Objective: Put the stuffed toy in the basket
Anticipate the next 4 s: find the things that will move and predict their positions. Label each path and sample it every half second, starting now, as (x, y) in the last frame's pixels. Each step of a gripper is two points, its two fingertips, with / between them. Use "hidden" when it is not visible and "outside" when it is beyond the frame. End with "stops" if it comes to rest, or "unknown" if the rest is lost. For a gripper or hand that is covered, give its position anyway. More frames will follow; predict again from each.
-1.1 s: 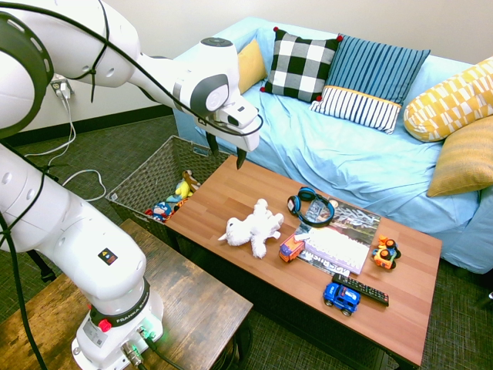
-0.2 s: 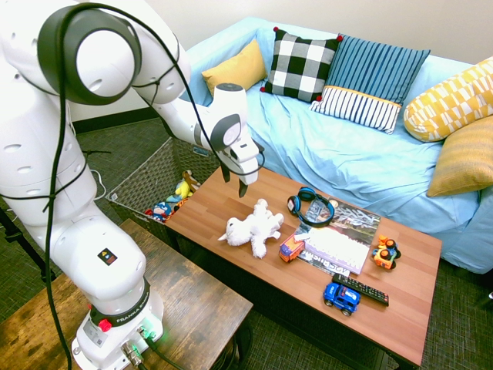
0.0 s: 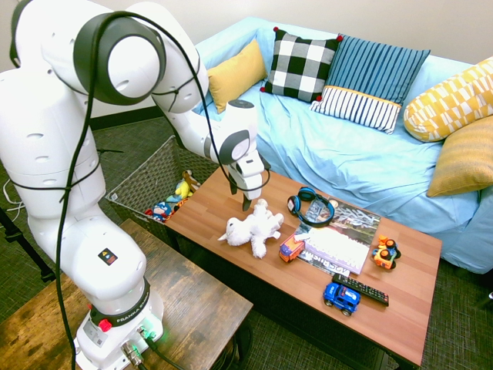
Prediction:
white stuffed animal: (253, 228) (253, 228) (253, 228) (252, 227) (246, 217) (206, 158) (180, 146) (172, 160) (172, 175)
gripper: (246, 210)/(236, 195) (248, 228)/(241, 212) (253, 235)/(246, 219) (251, 235)/(245, 220) (244, 224)/(240, 216) (207, 161)/(204, 159) (175, 150)/(172, 149) (170, 159)/(167, 159) (173, 162)/(166, 160)

